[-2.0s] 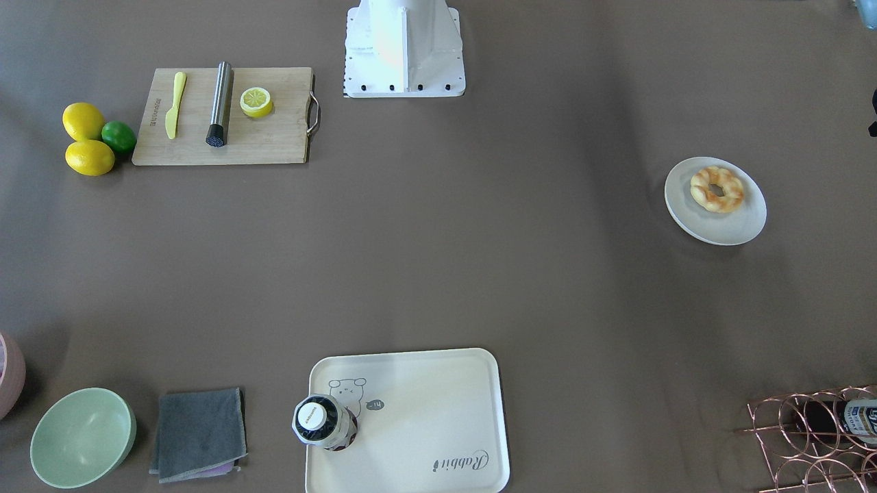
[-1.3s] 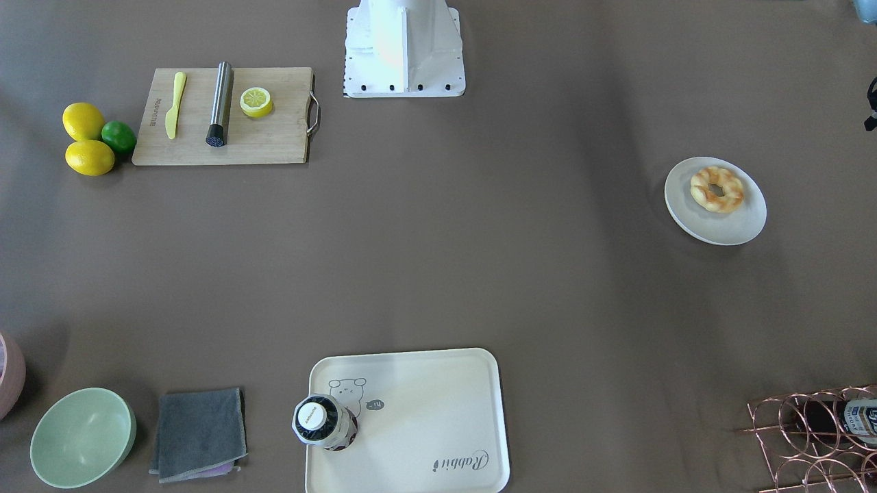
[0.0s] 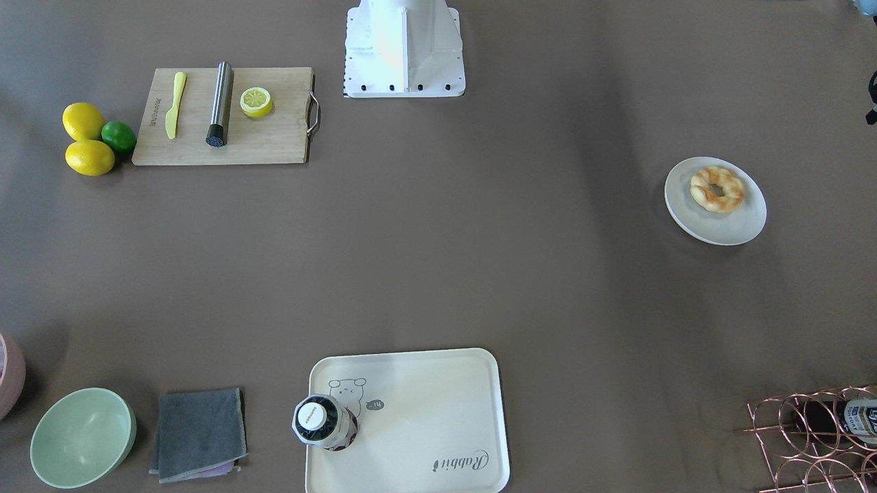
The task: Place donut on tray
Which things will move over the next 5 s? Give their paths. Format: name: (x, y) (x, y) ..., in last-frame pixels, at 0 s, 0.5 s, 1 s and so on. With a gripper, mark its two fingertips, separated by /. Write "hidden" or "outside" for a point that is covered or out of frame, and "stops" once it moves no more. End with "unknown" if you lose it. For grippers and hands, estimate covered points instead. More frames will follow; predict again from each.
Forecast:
white round plate: (715, 201) (715, 201) (715, 201) (715, 201) (715, 201) (715, 201) (715, 201) (715, 201) (714, 201) (708, 202) (697, 209)
golden donut: (717, 189) (717, 189) (717, 189) (717, 189) (717, 189) (717, 189) (717, 189) (717, 189) (715, 189) (710, 190) (699, 196)
robot's left gripper: outside/(872, 123) outside/(873, 123) outside/(866, 129) (855, 170)/(806, 164) (835, 205)/(792, 199) (806, 215)/(769, 208) (792, 217)/(762, 211) (783, 217)/(758, 211) (769, 217)/(749, 212) (760, 217)/(754, 216) (745, 213)/(741, 212)

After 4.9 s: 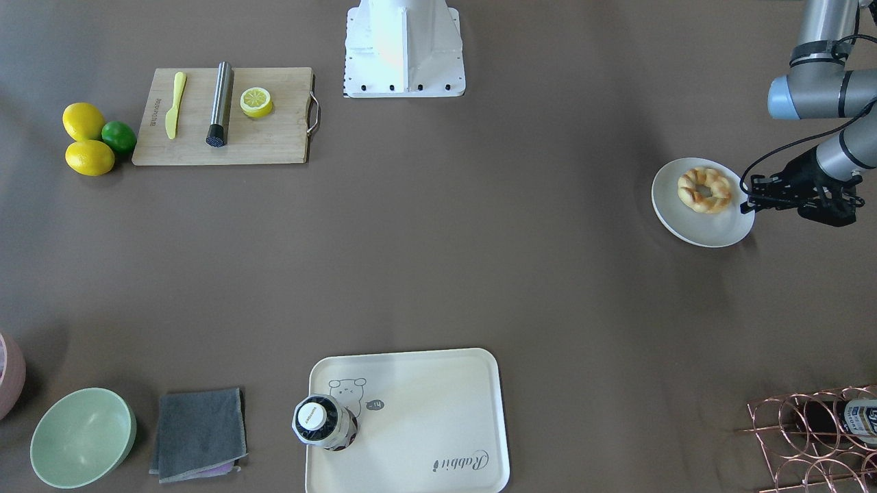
white round plate: (703, 203) (669, 239) (636, 275) (560, 321) (478, 368) (452, 394) (446, 413) (441, 425) stops
golden donut: (706, 190) (670, 223) (633, 255) (555, 300) (471, 346) (444, 373) (435, 393) (429, 406) stops
robot's left gripper: (747, 214)/(744, 213) (733, 223)/(731, 222) (690, 263)/(688, 263) (593, 311)/(591, 312) (510, 335)/(508, 336) (485, 370)/(484, 372) (478, 378)/(477, 380) (472, 378)/(469, 381) (492, 355)/(465, 380) (596, 300)/(557, 317) (724, 240)/(676, 238)

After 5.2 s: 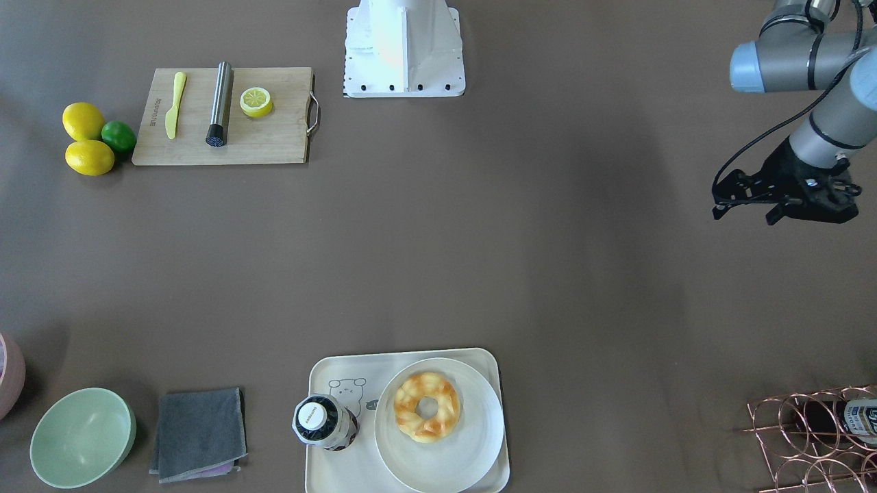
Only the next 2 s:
robot's left gripper: (771, 223)/(721, 217) (873, 188)/(818, 178) outside/(834, 167) stops

